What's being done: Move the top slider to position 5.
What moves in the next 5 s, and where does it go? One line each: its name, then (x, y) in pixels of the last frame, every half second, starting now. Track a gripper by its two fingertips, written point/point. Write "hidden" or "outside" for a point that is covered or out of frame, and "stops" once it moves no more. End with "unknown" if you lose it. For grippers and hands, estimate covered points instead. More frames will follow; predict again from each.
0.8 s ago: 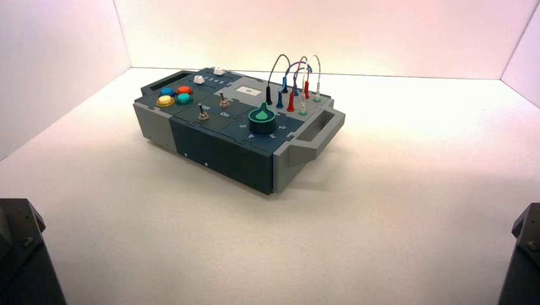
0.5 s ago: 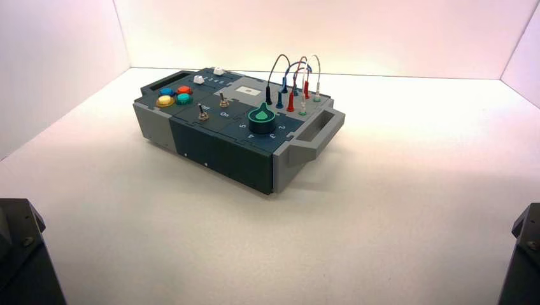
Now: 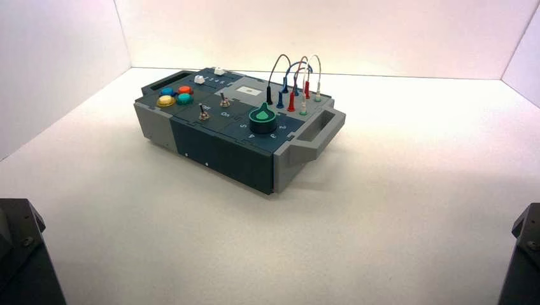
white slider knob: (219, 72) (219, 72) (219, 72) (219, 72) (219, 72) (219, 72) (221, 72) (224, 72) (227, 73) stops
robot's left gripper: outside (202, 50)/(202, 50) (218, 54)/(218, 54) (212, 61)/(212, 61) (208, 61)/(208, 61) (215, 64)/(215, 64) (216, 68)/(216, 68) (220, 69)/(220, 69) (224, 67)/(224, 67) stops

